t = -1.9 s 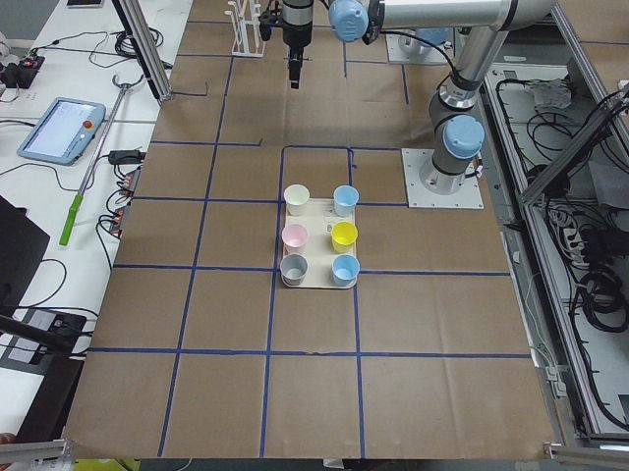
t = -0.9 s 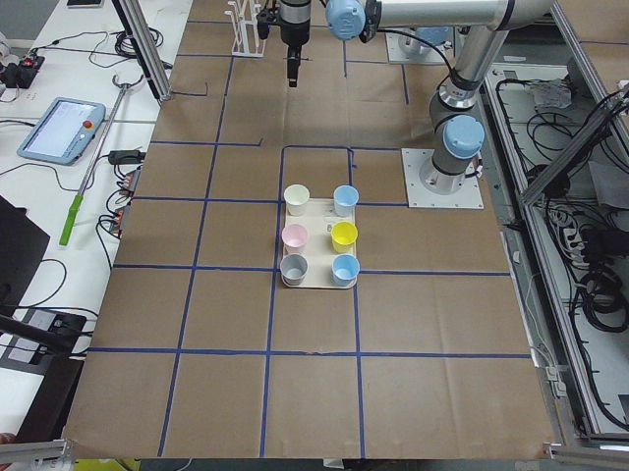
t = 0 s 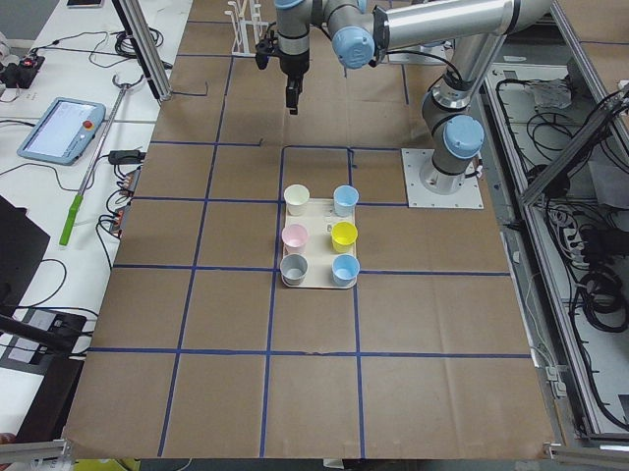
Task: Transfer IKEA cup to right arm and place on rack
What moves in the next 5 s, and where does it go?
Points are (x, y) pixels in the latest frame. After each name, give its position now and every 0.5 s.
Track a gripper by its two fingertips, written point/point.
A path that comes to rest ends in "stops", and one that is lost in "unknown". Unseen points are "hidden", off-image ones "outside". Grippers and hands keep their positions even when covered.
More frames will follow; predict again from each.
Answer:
cream cup: (296, 199) (296, 199) (296, 199) (296, 199) (296, 199) (296, 200) (297, 201) (299, 202) (289, 196) (270, 151) (250, 104)
robot's left gripper: (294, 115)/(299, 94) (298, 154)/(304, 131) (295, 171)/(299, 148) (291, 188)/(295, 166) (294, 194)/(297, 172) (303, 197)/(305, 176) (302, 195)/(304, 183) (303, 193)/(303, 193) (292, 186)/(292, 185) (262, 139)/(262, 139) (249, 88)/(249, 88)
robot's right gripper: outside outside outside outside outside outside outside outside outside/(296, 9) stops

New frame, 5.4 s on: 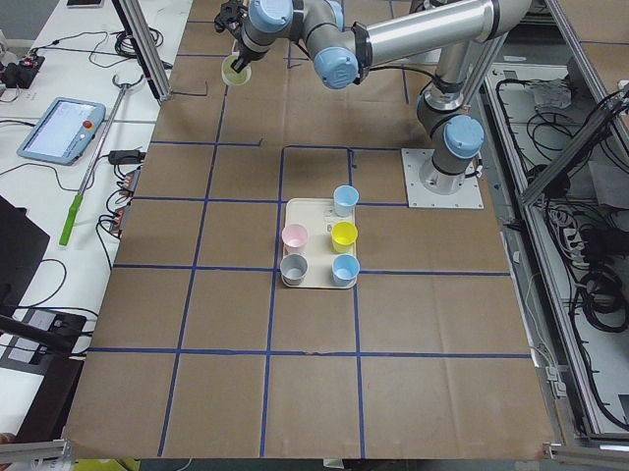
cream cup: (236, 71) (238, 58) (245, 55) (252, 52) (256, 43) (260, 36) stops
robot's left gripper: (244, 64)/(244, 63) (248, 53)/(248, 52) (257, 55)/(258, 55) (263, 46)/(264, 46) (266, 38)/(266, 38) (271, 32)/(272, 32) (276, 31)/(276, 30) stops
robot's right gripper: outside/(295, 3) outside/(296, 3) outside/(295, 4) outside/(292, 10) outside/(289, 23) (267, 9)/(280, 32) (262, 14)/(276, 36) (259, 18)/(274, 40) (261, 25)/(275, 46) stops

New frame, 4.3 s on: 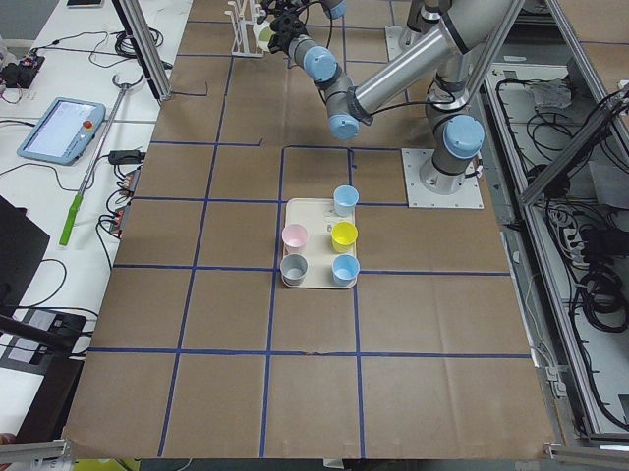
cream cup: (264, 34) (264, 34) (264, 34) (264, 33) (264, 33) (264, 33) (263, 30) (261, 24) (250, 9) (236, 0) hidden
robot's left gripper: (276, 30)/(277, 29) (276, 29)/(276, 29) (275, 29)/(276, 28) (276, 28)/(277, 28) (276, 28)/(276, 27) (273, 30)/(279, 25) (267, 35)/(287, 19) (265, 44)/(286, 24) (253, 57)/(271, 34) (240, 84)/(249, 59) (255, 95)/(258, 72)
robot's right gripper: (260, 26)/(275, 47) (258, 24)/(273, 46) (256, 22)/(271, 43) (256, 24)/(270, 44) (258, 27)/(269, 44) (258, 27)/(269, 43) (258, 27)/(269, 43) (253, 20)/(264, 37) (244, 1)/(249, 16) outside outside

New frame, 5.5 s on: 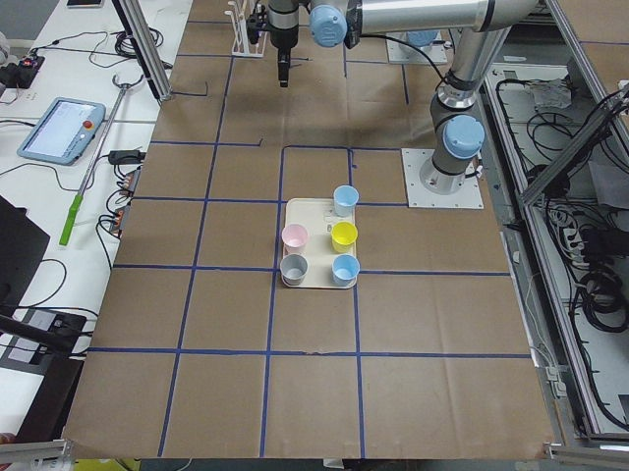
cream cup: hidden hidden hidden (222, 9) (225, 14) (228, 19) stops
robot's left gripper: (284, 88)/(285, 67) (298, 83)/(299, 63) (301, 93)/(302, 73) (323, 131)/(325, 109) (343, 163)/(346, 140) (339, 178)/(342, 155) (339, 189)/(342, 167) (343, 195)/(345, 173) (349, 201)/(349, 179) (349, 202)/(348, 185) (343, 194)/(343, 193)
robot's right gripper: outside (217, 1)/outside (218, 8)/outside (219, 10)/outside (222, 11)/(222, 1) (224, 12)/(224, 2) (224, 9)/outside outside outside outside outside/(246, 2)

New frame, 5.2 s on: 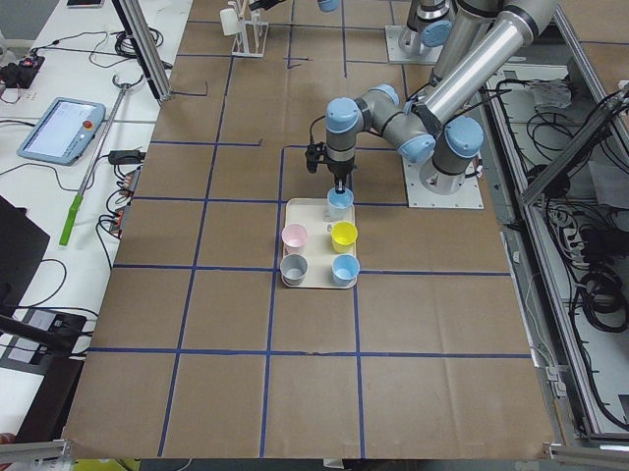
light blue cup: (340, 203) (318, 173) (282, 136) (267, 105) (253, 74) (244, 49) (250, 40) (251, 37) (250, 37) (252, 35) (253, 33)
robot's left gripper: (340, 192)/(340, 192) (321, 166)/(321, 165) (284, 125)/(284, 125) (253, 81)/(254, 80) (251, 50)/(251, 50) (256, 44)/(256, 44) (262, 36)/(263, 36) (260, 34)/(261, 34) (263, 34)/(264, 34) (267, 29)/(268, 29) (267, 29)/(268, 29)
robot's right gripper: outside/(250, 9) outside/(254, 15) outside/(254, 18) outside/(254, 16) outside/(255, 18) outside/(256, 22) outside/(256, 22) (245, 0)/(256, 24) (246, 2)/(258, 26) (248, 6)/(260, 30) (248, 12)/(260, 35)

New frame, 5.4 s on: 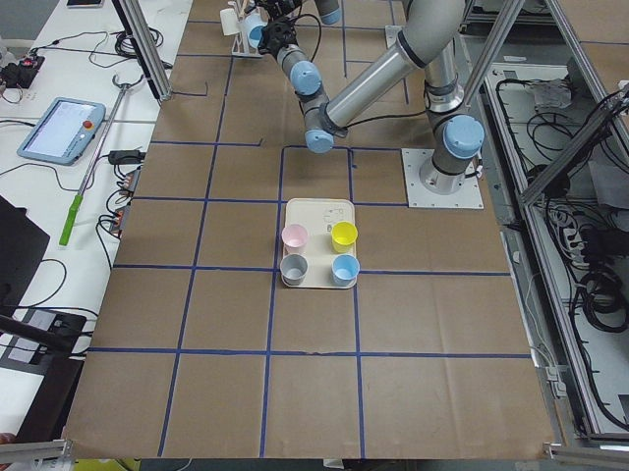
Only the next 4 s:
light blue cup: (255, 31) (255, 31) (255, 30) (255, 29) (255, 29) (255, 29) (253, 25) (250, 18) hidden
robot's left gripper: (267, 29)/(268, 28) (267, 28)/(268, 28) (267, 27)/(267, 27) (267, 27)/(267, 27) (261, 29)/(266, 26) (256, 34)/(273, 21) (254, 45)/(277, 29) (244, 61)/(265, 42) (224, 90)/(237, 64)
robot's right gripper: (247, 14)/(259, 37) (245, 17)/(257, 40) (243, 18)/(254, 39) (244, 22)/(252, 38) (244, 23)/(252, 39) (244, 23)/(252, 39) (242, 19)/(250, 35) outside/(238, 12) outside

